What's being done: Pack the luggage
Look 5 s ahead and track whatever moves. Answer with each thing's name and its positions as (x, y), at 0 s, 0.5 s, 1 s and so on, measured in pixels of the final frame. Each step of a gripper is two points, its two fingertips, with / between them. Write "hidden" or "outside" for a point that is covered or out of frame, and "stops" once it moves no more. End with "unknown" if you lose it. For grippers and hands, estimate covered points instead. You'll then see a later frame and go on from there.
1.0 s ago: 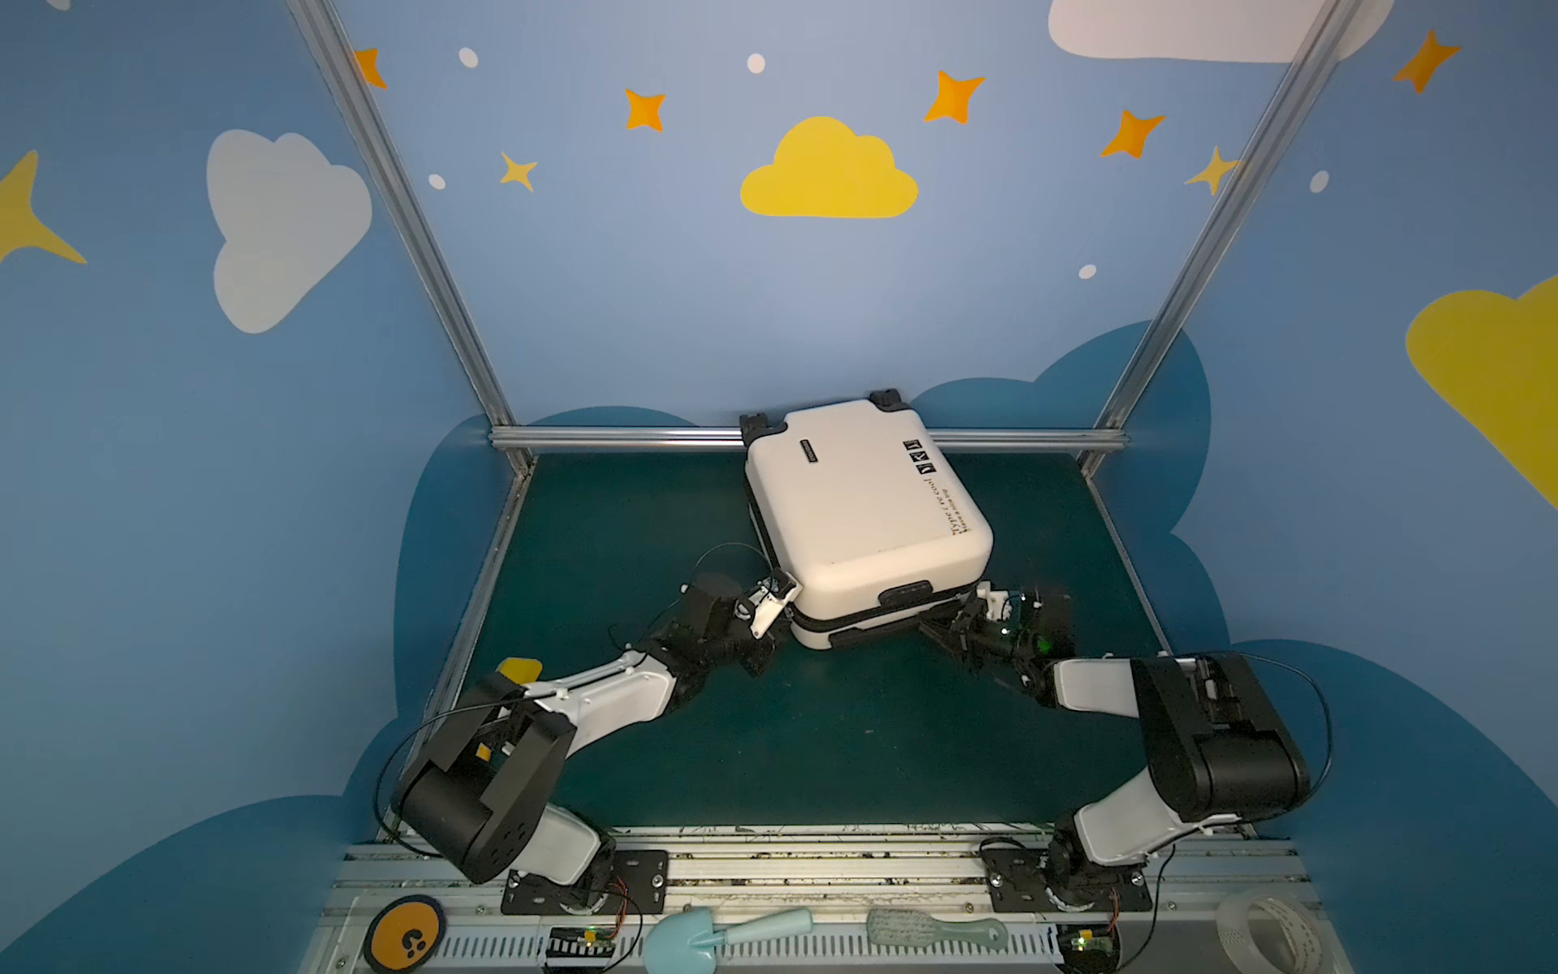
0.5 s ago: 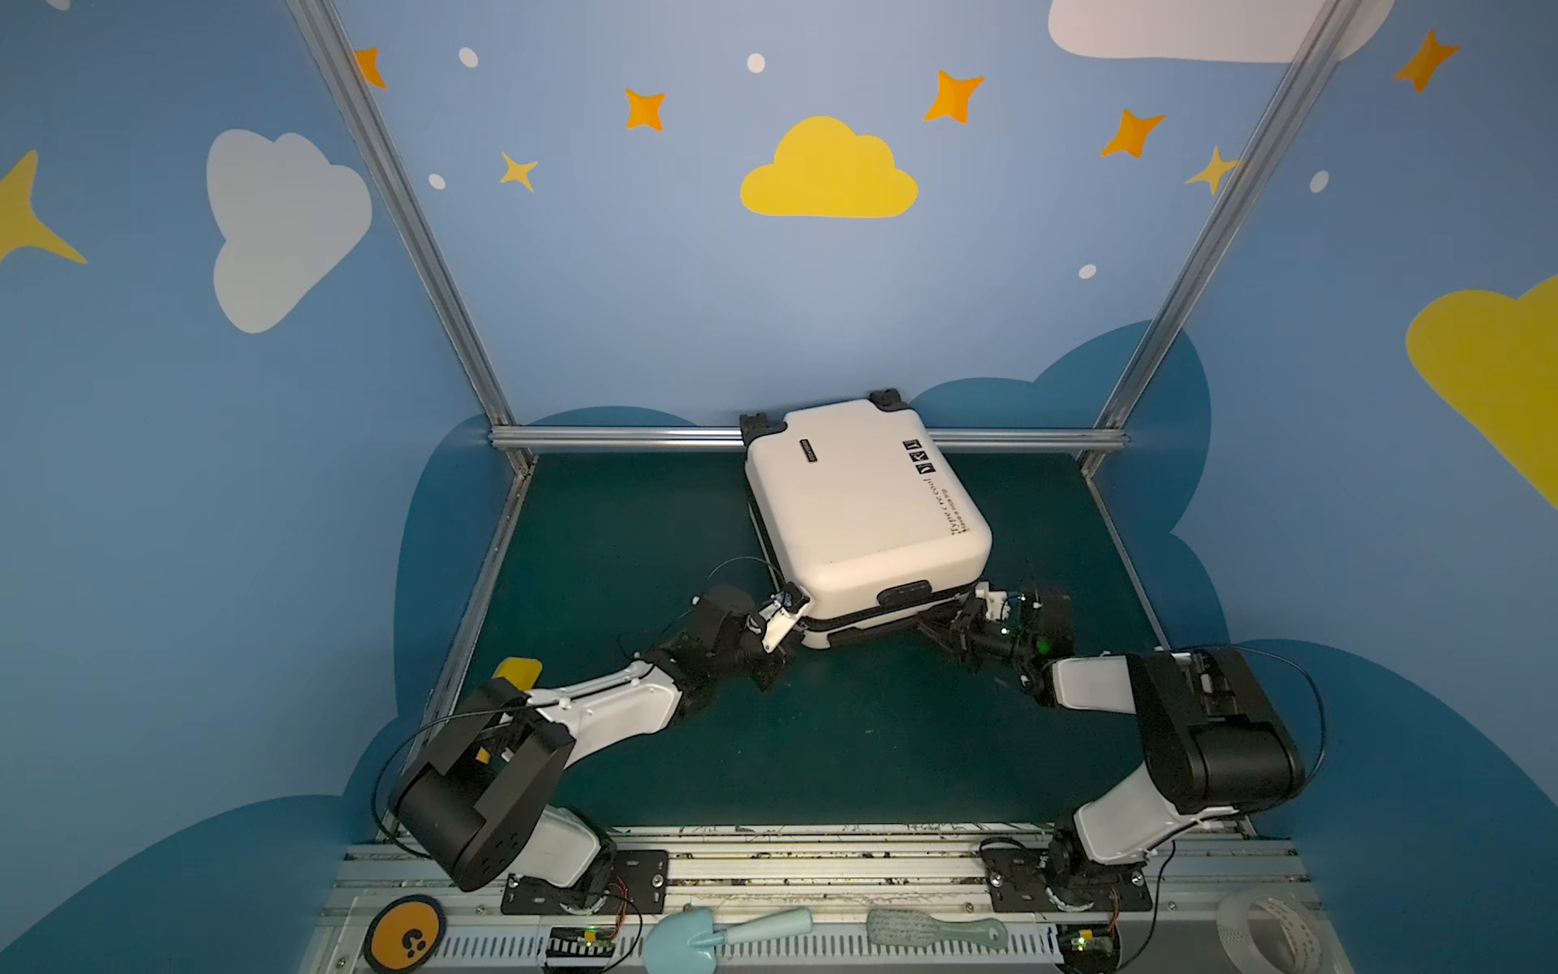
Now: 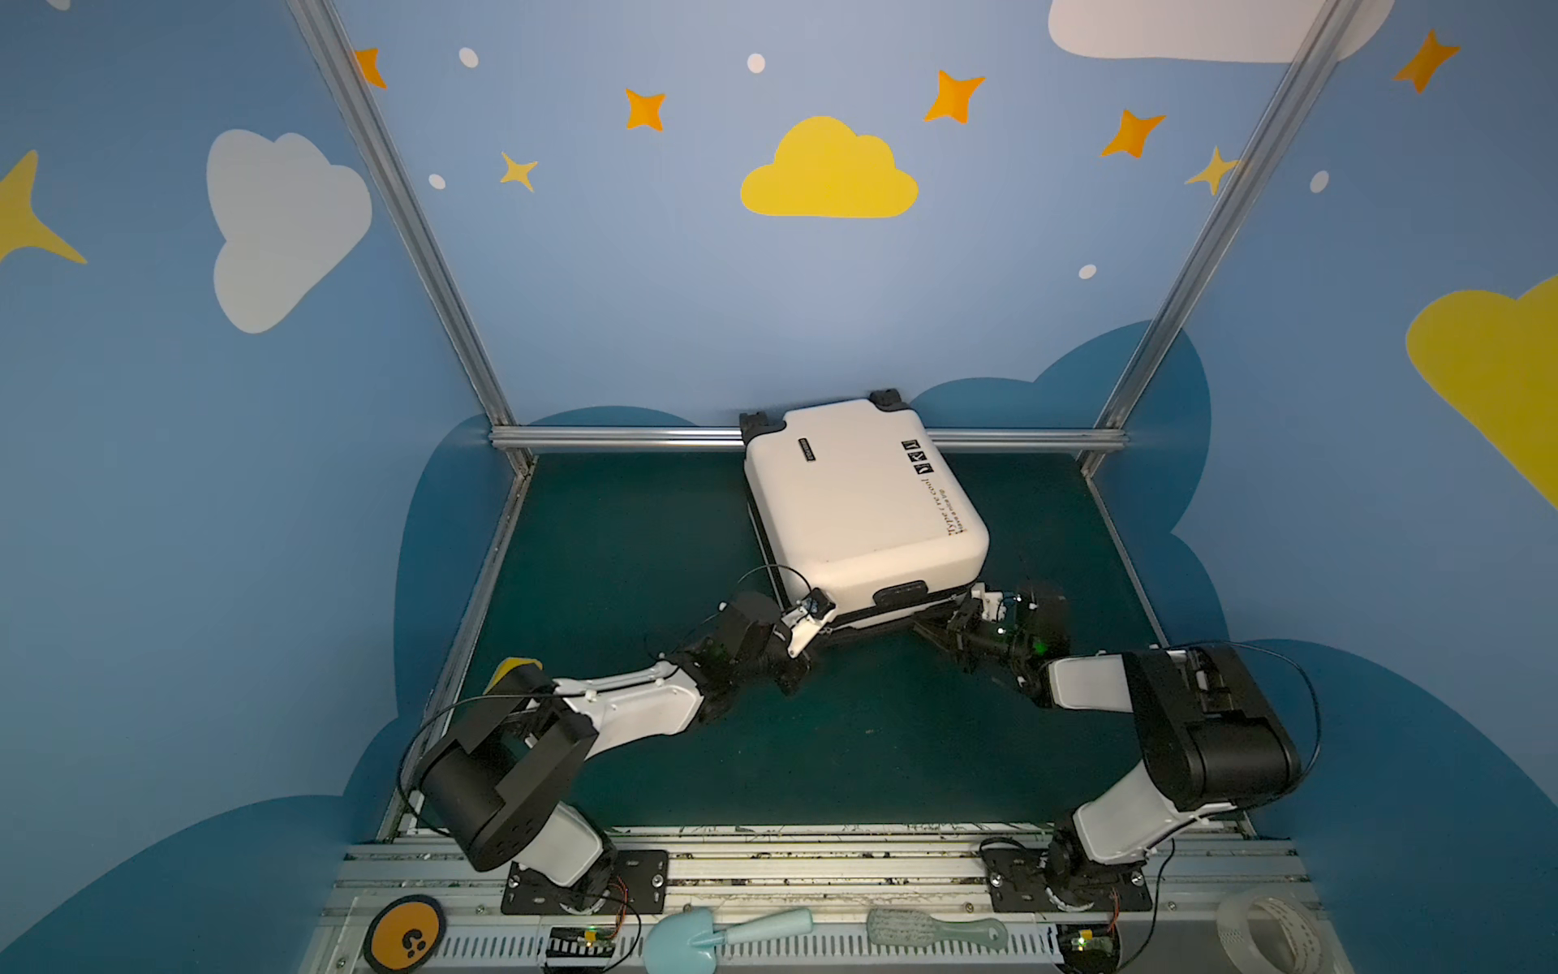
white hard-shell suitcase: (862, 516) (859, 514) (853, 513) (852, 516) (852, 516) (852, 516) (836, 523) (822, 528) (814, 530) (787, 541) (777, 543)
left gripper: (820, 628)/(815, 640) (837, 624)/(832, 636) (839, 624)/(834, 636) (837, 628)/(833, 640) (837, 628)/(833, 640) (837, 628)/(833, 640) (860, 631)/(855, 643) (878, 632)/(874, 644) (878, 631)/(878, 644) (885, 647)/(887, 664) (866, 632)/(880, 653)
right gripper: (920, 618)/(915, 628) (912, 618)/(906, 628) (917, 606)/(910, 619) (965, 547)/(972, 562) (975, 540)/(979, 556) (977, 534)/(979, 551) (957, 537)/(960, 554) (939, 541)/(944, 558) (932, 542)/(937, 559) (903, 553)/(907, 567) (894, 555)/(900, 569)

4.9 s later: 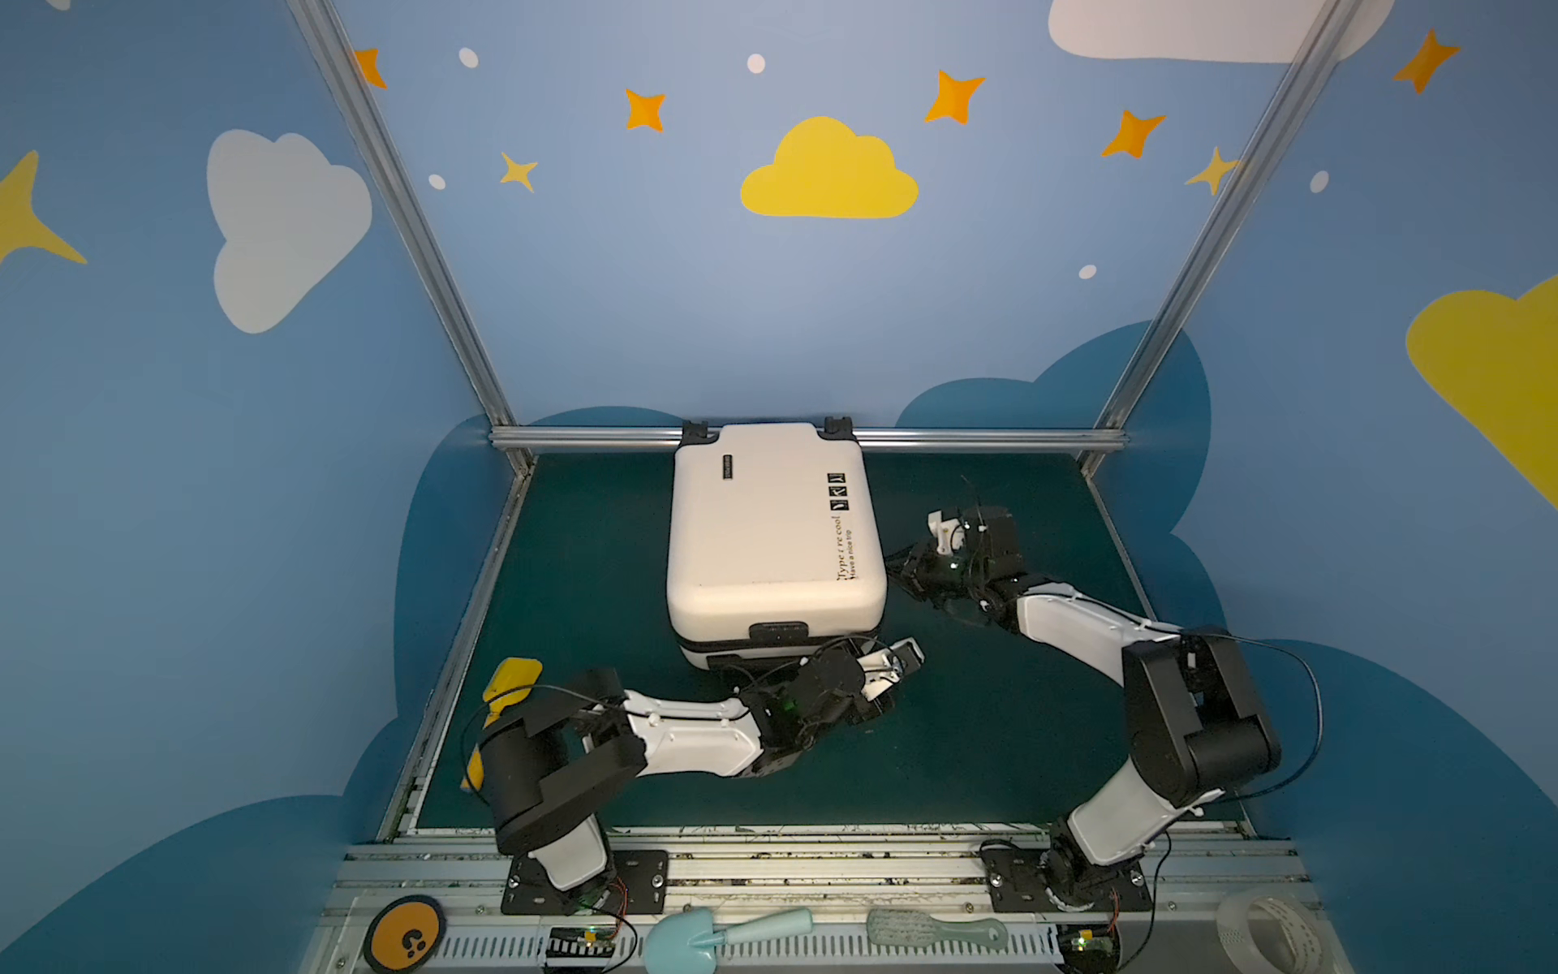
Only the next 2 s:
left gripper: (881, 645)/(891, 667) (769, 544)/(810, 562) (692, 515)/(740, 534) (658, 569)/(682, 594) (633, 609)/(640, 638)
right gripper: (889, 560)/(893, 572) (930, 525)/(941, 548) (963, 519)/(972, 550) (986, 545)/(984, 580) (1003, 565)/(993, 601)

